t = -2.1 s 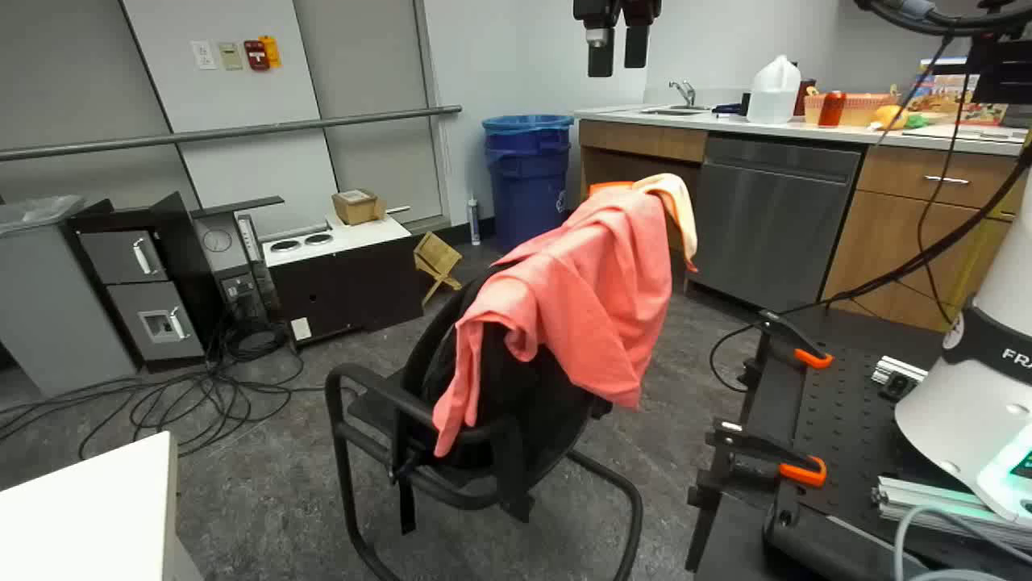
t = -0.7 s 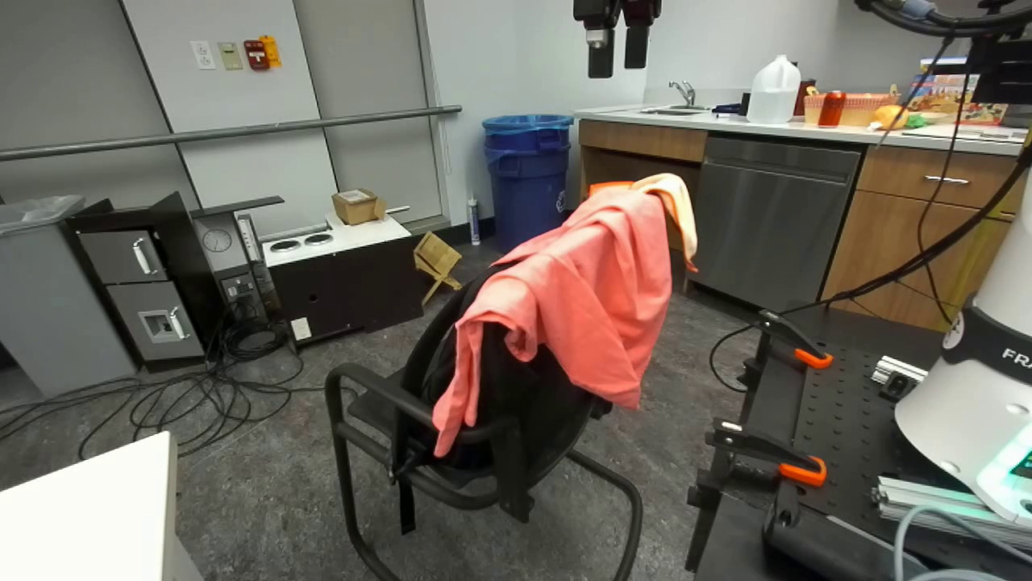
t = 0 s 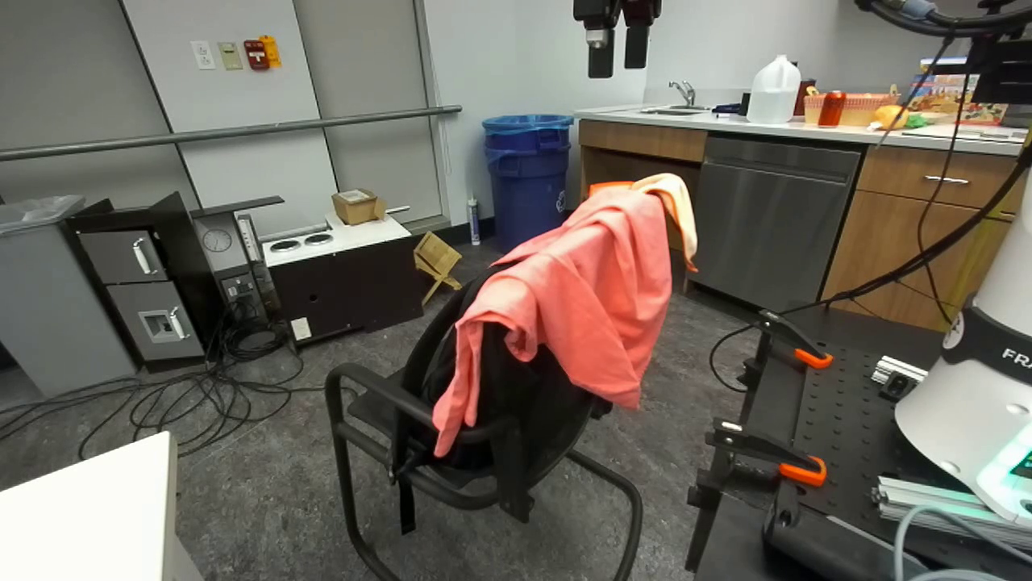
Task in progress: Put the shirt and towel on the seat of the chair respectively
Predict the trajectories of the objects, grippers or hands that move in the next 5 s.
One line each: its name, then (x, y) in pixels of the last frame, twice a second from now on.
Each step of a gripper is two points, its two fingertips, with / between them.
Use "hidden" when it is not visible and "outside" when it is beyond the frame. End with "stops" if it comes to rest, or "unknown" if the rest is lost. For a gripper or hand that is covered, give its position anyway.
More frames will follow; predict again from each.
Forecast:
coral pink shirt: (571, 299) (571, 299) (571, 299) (571, 299) (571, 299) (571, 299) (571, 299) (571, 299) (571, 299) (569, 294) (560, 269)
gripper: (633, 66)/(600, 76) (633, 66)/(600, 76) (633, 66)/(600, 76) (633, 66)/(601, 76) (613, 93)/(581, 106) (591, 144)/(559, 161) (594, 177)/(566, 199) (594, 193)/(574, 218) (592, 214)/(582, 234) (587, 227)/(584, 233) (555, 189)/(554, 190)

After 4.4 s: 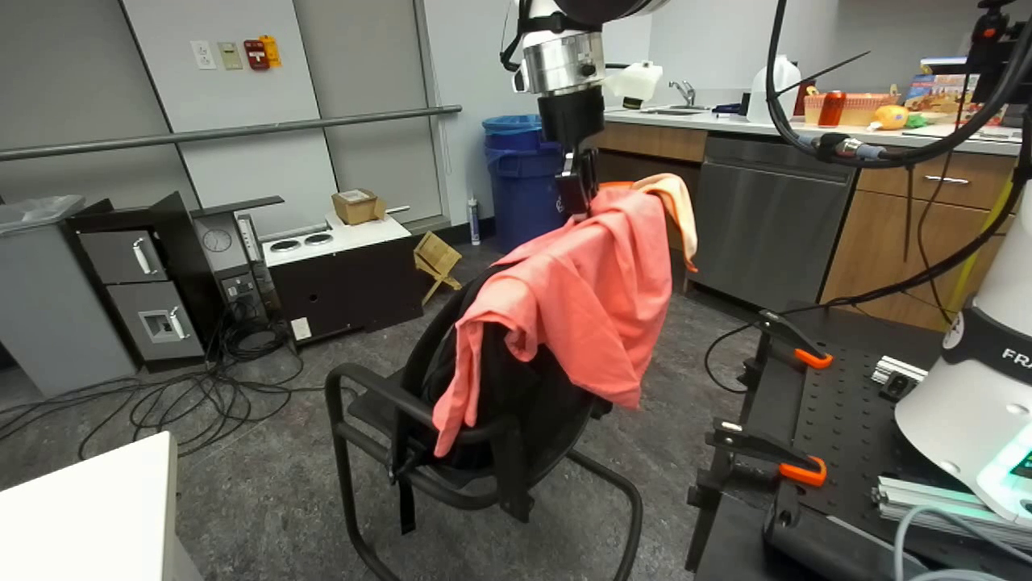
coral pink shirt: (571, 299) (562, 274) (553, 249) (526, 222) (496, 196) (466, 170) (445, 388) (442, 420) stops
gripper: (589, 226)/(585, 235) (566, 204)/(566, 205) (500, 104)/(499, 105) (460, 11)/(458, 11) outside outside outside (458, 28)/(403, 14) (528, 38)/(481, 35) (584, 104)/(547, 114) (615, 135)/(586, 156)

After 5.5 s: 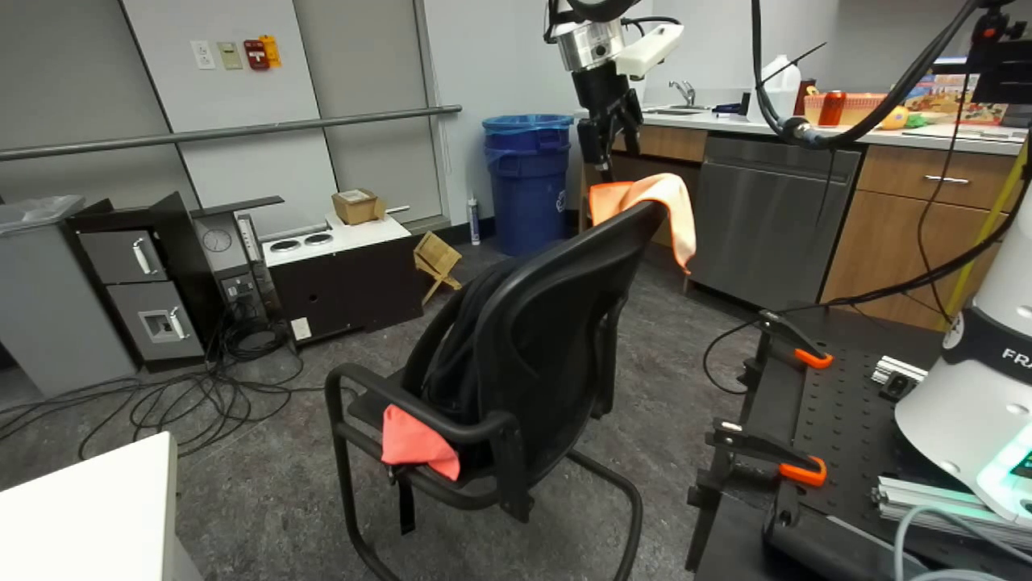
light orange towel: (648, 210) (648, 210) (648, 209) (643, 203) (585, 168) (523, 212) (477, 317) hidden hidden hidden hidden
gripper: (634, 156)/(610, 180) (645, 172)/(624, 198) (654, 186)/(638, 205) (637, 192)/(633, 196) (575, 133)/(574, 133) (509, 73)/(507, 74) (501, 83)/(485, 84) (520, 90)/(479, 95) (558, 81)/(515, 89) (579, 57)/(535, 64) (590, 49)/(546, 56)

